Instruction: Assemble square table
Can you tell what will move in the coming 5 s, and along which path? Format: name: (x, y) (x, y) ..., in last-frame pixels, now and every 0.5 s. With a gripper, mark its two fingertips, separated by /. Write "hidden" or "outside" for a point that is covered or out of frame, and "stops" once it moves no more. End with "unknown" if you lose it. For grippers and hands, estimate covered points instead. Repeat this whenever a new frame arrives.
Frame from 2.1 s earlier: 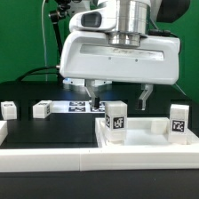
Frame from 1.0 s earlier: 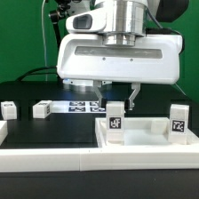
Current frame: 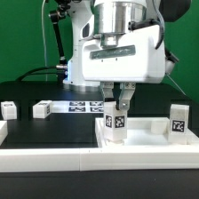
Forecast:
gripper: (111, 108)/(120, 110) (114, 108)/(118, 110) (114, 108)/(118, 110) (108, 107)/(130, 110) (102, 108)/(134, 110) (99, 108)/(134, 111) (93, 105)/(127, 109) (98, 105)/(132, 109) (99, 108)/(135, 110) (97, 108)/(134, 110) (106, 109)/(122, 110)

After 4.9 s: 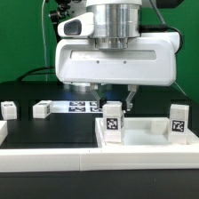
gripper: (103, 108)/(125, 110) (106, 108)/(122, 110) (109, 108)/(121, 111) (112, 108)/(117, 112) (115, 109)/(113, 113) (117, 109)/(111, 113) (116, 108)/(111, 117) (111, 109)/(120, 117) (104, 109)/(128, 116) (98, 110)/(131, 115) (102, 111)/(122, 114)

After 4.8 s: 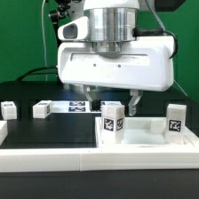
gripper: (99, 111)/(126, 114) (104, 112)/(119, 114) (107, 111)/(117, 114) (112, 111)/(115, 114) (116, 111)/(112, 114) (117, 112)/(111, 115) (115, 109)/(113, 117) (109, 109)/(121, 116) (103, 111)/(131, 116) (98, 112)/(132, 115) (106, 113)/(121, 115)

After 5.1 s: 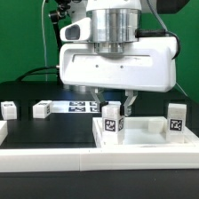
white table leg: (113, 125) (113, 125) (113, 125) (113, 125) (112, 125) (108, 124) stops
white table leg: (176, 123) (176, 123) (176, 124) (176, 125) (176, 125) (172, 124) stops
gripper: (106, 113)/(121, 115) (108, 112)/(120, 115) (111, 113)/(117, 116) (116, 113)/(116, 116) (117, 113)/(111, 116) (114, 112)/(106, 115) (127, 102)/(115, 106) (137, 97)/(127, 100) (131, 99)/(132, 102) (132, 100)/(134, 104) (138, 105)/(142, 111)

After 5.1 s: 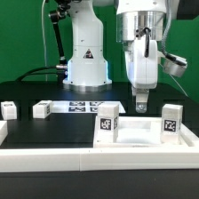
white table leg: (108, 124) (108, 124) (108, 124) (108, 124) (108, 124) (108, 124) (108, 124) (109, 124) (111, 124) (113, 125) (114, 125)
white table leg: (171, 124) (171, 124) (171, 124) (171, 124) (171, 124) (172, 124) (172, 124) (172, 124) (174, 124) (175, 123) (171, 120)
white square tabletop: (138, 135) (138, 135) (138, 135) (138, 135) (138, 135) (138, 135) (138, 135) (138, 135) (138, 135) (138, 135) (132, 134)
gripper: (138, 105)/(141, 111) (136, 109)/(145, 116) (134, 110)/(144, 117) (133, 113)/(142, 121) (133, 117)/(142, 125) (129, 119)/(137, 127) (123, 121)/(131, 128) (123, 125)/(124, 127) (121, 126)/(121, 126) (121, 126)/(121, 126) (110, 124)/(111, 125)

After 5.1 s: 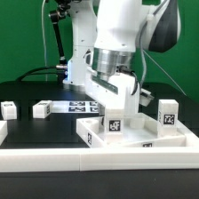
white table leg: (114, 125) (119, 124) (127, 123) (141, 120) (150, 116) (157, 112) (155, 109) (148, 106) (143, 105) (134, 103) hidden
white table leg: (168, 118) (164, 116) (160, 112) (155, 108) (147, 104) (138, 102) (128, 101) (113, 100) hidden (82, 99) (74, 99)
white square tabletop: (129, 133) (124, 132) (120, 129) (118, 127) (119, 124) (123, 123) (118, 120) (109, 118) (105, 117) (100, 117) (100, 118)
gripper: (106, 124)/(107, 125) (94, 124)/(96, 125) (86, 123)/(88, 123) (82, 122)/(85, 123) (82, 121)/(85, 122) (83, 121)/(86, 121) (83, 120)/(86, 120) (82, 119)/(84, 120) (95, 119)/(97, 119) (96, 120)/(97, 120) (114, 122)/(114, 121)

